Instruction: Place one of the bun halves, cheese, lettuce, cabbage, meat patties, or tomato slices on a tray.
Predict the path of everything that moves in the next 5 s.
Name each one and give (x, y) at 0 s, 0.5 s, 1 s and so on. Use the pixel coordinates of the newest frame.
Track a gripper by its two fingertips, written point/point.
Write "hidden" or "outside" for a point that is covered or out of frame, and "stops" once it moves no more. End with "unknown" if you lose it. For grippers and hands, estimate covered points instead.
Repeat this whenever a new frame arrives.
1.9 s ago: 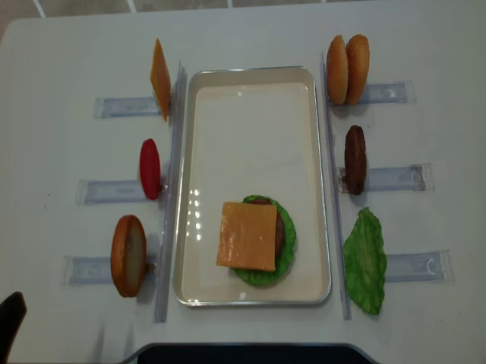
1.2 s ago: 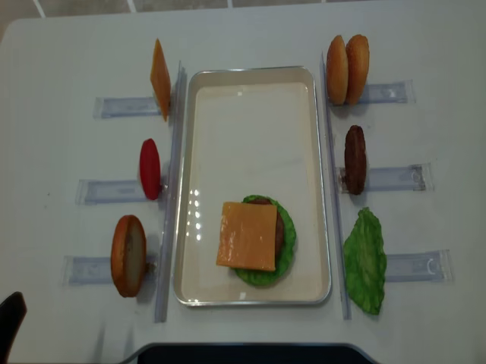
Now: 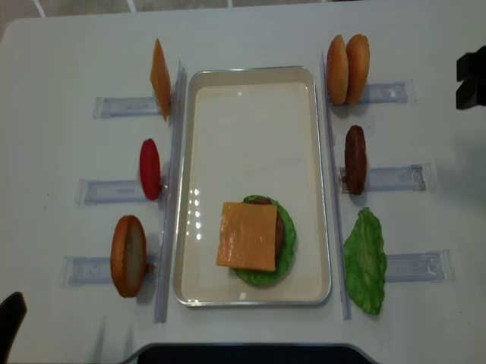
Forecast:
sesame top bun half: (337, 70) (337, 70) (337, 70) (337, 70) (337, 70) (337, 70) (337, 70) (337, 70) (337, 70) (337, 69) (327, 82)
right gripper: (458, 77)/(458, 107) (441, 52)/(465, 65) (408, 36)/(446, 40) (355, 42)/(393, 45) (319, 53)/(356, 54) (321, 54)/(357, 55) (321, 61)/(356, 62) (319, 69)/(353, 68) (323, 74)/(349, 71) (329, 72)/(349, 70) (318, 85)/(339, 83)

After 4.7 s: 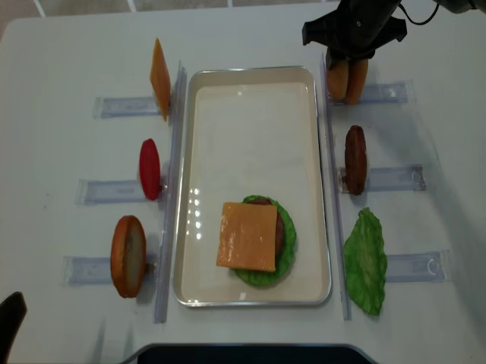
sesame top bun half: (338, 66) (318, 94) (297, 123) (272, 191) (248, 224) (241, 225) (247, 222) (249, 226) (252, 227) stops
right gripper: (329, 69)/(350, 67) (310, 97)/(331, 95) (291, 125)/(311, 124) (267, 198)/(287, 197) (245, 228)/(262, 229) (240, 227)/(257, 228) (247, 222)/(263, 223) (248, 227)/(265, 227) (250, 230)/(267, 230) (271, 212)/(290, 211) (333, 180)/(346, 183)

